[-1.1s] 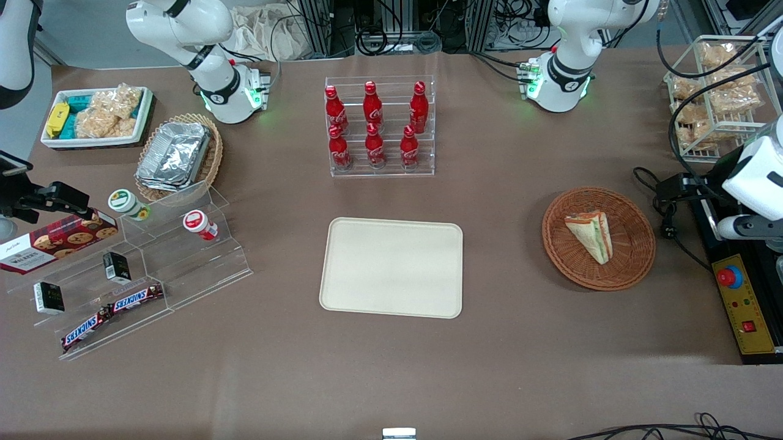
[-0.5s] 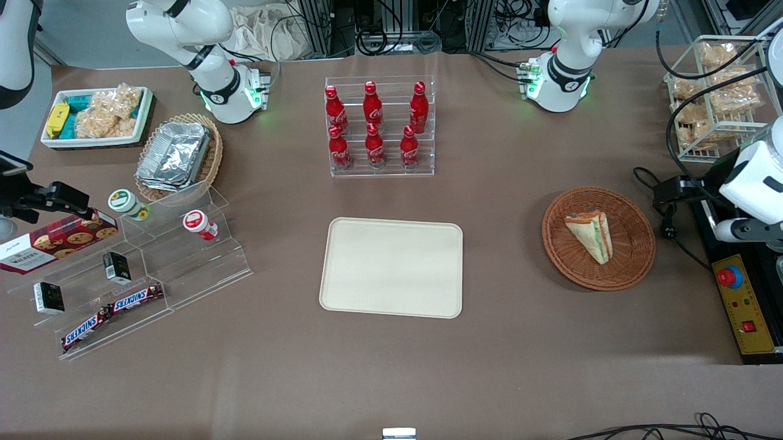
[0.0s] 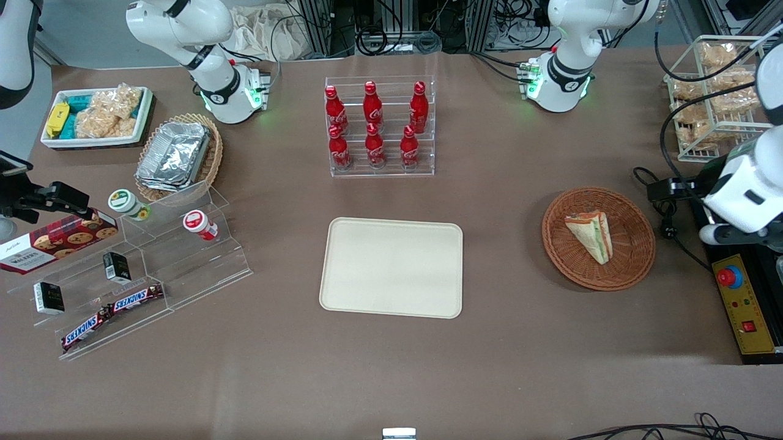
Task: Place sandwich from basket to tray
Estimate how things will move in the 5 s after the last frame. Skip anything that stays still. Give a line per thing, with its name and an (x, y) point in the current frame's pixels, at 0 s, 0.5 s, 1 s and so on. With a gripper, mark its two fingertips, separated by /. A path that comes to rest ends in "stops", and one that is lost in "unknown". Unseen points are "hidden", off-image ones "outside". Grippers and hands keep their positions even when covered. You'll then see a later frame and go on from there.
triangular sandwich: (592, 235) (592, 235) (592, 235) (592, 235) (592, 235) (592, 235) (595, 233) (609, 228) (612, 228) hidden hidden
gripper: (651, 203)/(701, 200) (641, 211)/(687, 207) (618, 222)/(656, 216) (587, 239)/(619, 227) (586, 241)/(616, 229) (581, 242)/(608, 230) (586, 242)/(597, 237) (610, 230)/(617, 226) (610, 229)/(617, 227) (517, 243)/(524, 243) (472, 262)/(478, 262)

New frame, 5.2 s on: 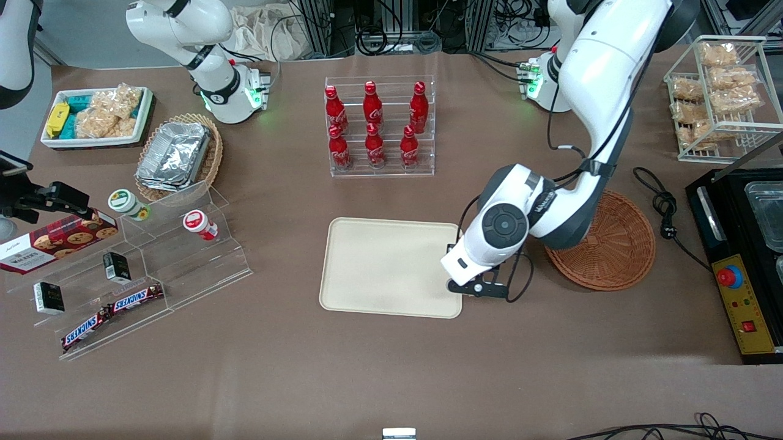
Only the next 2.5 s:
gripper: (465, 262)/(471, 263) (440, 258)/(445, 260) (431, 257)/(456, 261) (450, 256)/(487, 259) (539, 235)/(586, 237) (632, 216)/(685, 218)

